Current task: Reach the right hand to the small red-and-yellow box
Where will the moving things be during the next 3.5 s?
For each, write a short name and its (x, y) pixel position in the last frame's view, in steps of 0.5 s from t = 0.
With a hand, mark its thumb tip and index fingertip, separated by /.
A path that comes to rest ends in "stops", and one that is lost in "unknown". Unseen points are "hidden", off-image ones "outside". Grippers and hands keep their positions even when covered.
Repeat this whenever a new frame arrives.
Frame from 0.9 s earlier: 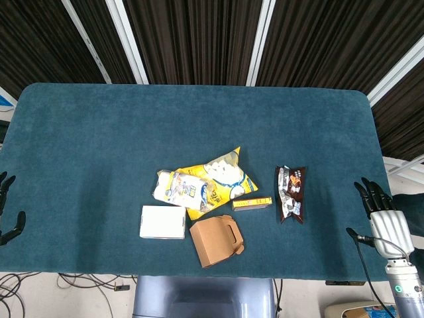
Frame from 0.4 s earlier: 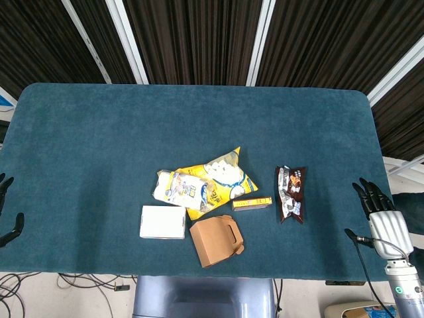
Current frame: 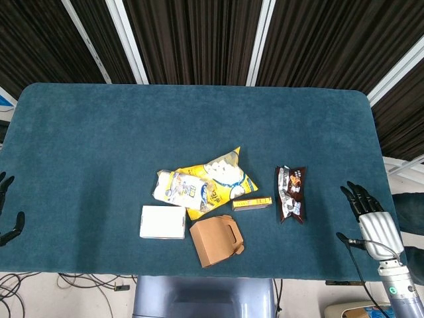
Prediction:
right robot hand: (337, 233)/(341, 187) (311, 226)/(303, 178) (273, 224)/(261, 185) (254, 222)/(245, 188) (249, 216)/(244, 186) (248, 211)/(246, 185) (249, 212)/(246, 189) (250, 208)/(245, 189)

